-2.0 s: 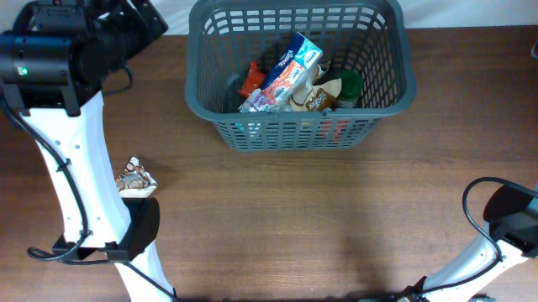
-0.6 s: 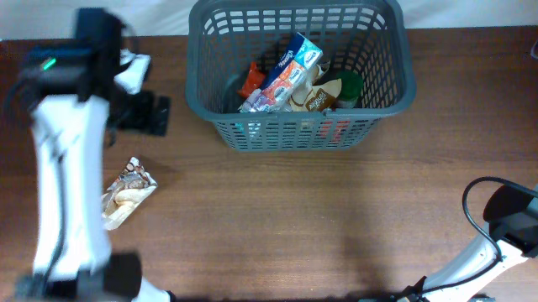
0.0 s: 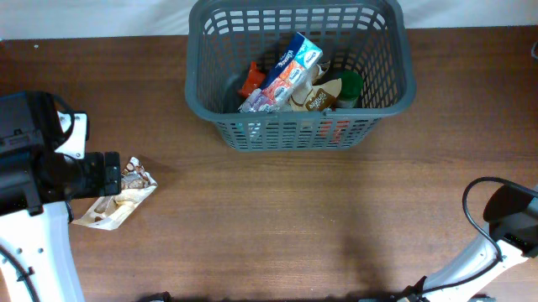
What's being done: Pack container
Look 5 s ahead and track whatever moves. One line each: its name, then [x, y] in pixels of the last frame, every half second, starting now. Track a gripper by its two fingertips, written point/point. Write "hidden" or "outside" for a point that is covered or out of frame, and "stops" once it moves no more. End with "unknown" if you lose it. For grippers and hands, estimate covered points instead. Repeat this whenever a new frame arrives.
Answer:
robot's left gripper: [55, 163]/[113, 160] [74, 151]/[123, 169] [97, 172]/[135, 186] [99, 169]/[136, 180] [91, 184]/[129, 192] [94, 185]/[131, 191] [99, 180]/[133, 189] [114, 176]/[146, 190] [113, 183]/[146, 197] [117, 198]/[151, 207] [117, 202]/[151, 207]

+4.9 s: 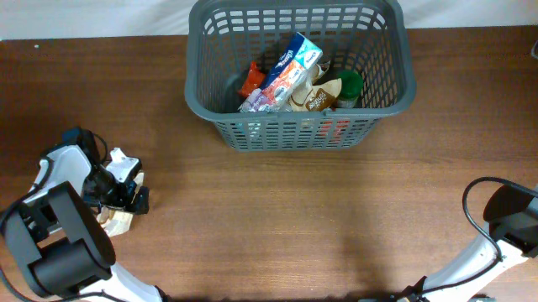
beige snack pouch: [120, 204] [126, 201] [131, 198] [134, 107] [176, 32] [254, 30] [289, 50] [278, 72] [274, 74] stops
robot's left gripper: [115, 203]/[149, 210] [134, 199]/[144, 201] [136, 196]/[136, 196] [112, 132]/[113, 132] [180, 3]/[180, 3] [290, 2]/[291, 2] [281, 44]/[283, 46] [264, 40]/[297, 64] [205, 18]/[254, 47] [156, 65]/[213, 94] [108, 152]/[176, 177]

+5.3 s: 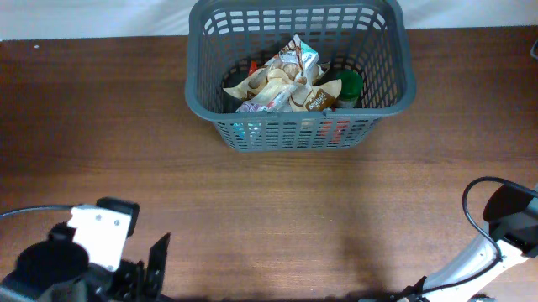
robot's left gripper: [119, 195]/[180, 213] [169, 203]/[217, 208] [180, 179]/[226, 189] [190, 170]/[233, 188] [153, 183]/[199, 191] [150, 183]/[197, 190] [143, 177]/[192, 182] [148, 184]/[193, 186] stops

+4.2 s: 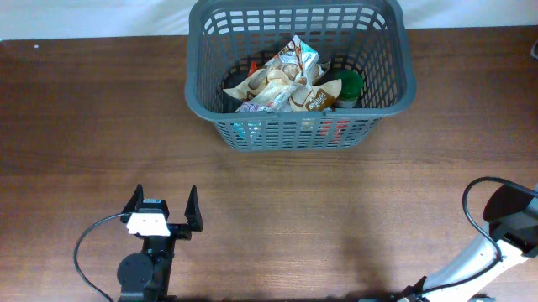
robot's right gripper: outside outside outside [529, 52]/outside outside [475, 98]/outside [420, 164]/[485, 145] [407, 167]/[465, 154] [406, 170]/[460, 164] [396, 172]/[446, 166] [383, 179]/[428, 175]

